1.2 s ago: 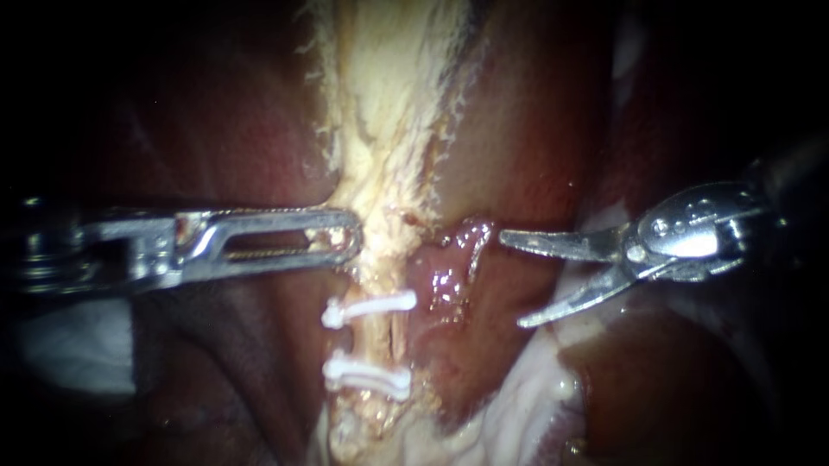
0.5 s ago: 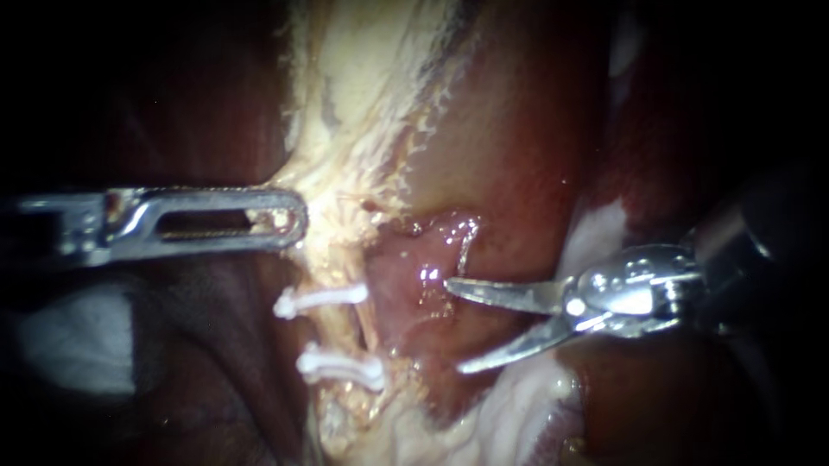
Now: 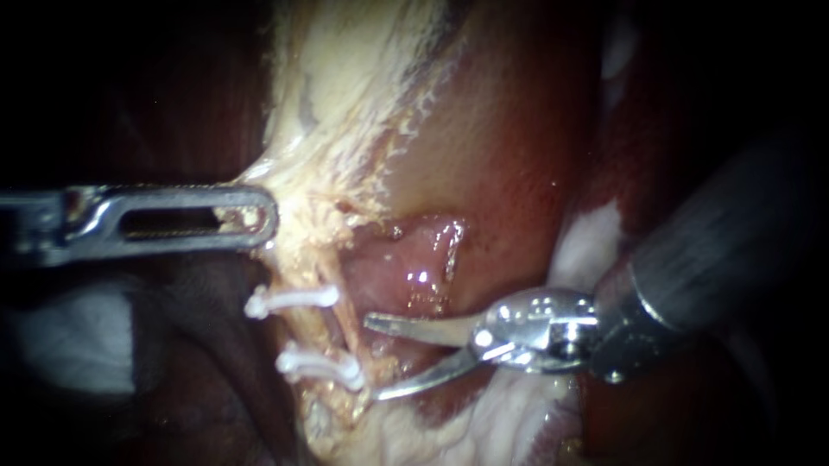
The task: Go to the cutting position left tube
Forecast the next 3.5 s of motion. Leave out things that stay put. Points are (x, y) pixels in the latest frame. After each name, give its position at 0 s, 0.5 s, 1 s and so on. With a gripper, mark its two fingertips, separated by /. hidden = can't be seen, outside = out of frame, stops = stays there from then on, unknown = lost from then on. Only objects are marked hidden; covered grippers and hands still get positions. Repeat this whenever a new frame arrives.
pale gallbladder with clipped duct: (334, 166) (336, 174) (338, 180) stops
left gripper: (277, 217)/(272, 212) (281, 235)/(276, 229) (285, 249)/(280, 242) stops
right gripper: (364, 320)/(372, 396) (334, 321)/(339, 394) (309, 324)/(313, 395) (291, 332)/(294, 403) (271, 343)/(279, 417) (257, 345)/(268, 416) (233, 337)/(241, 403) (233, 334)/(240, 397)

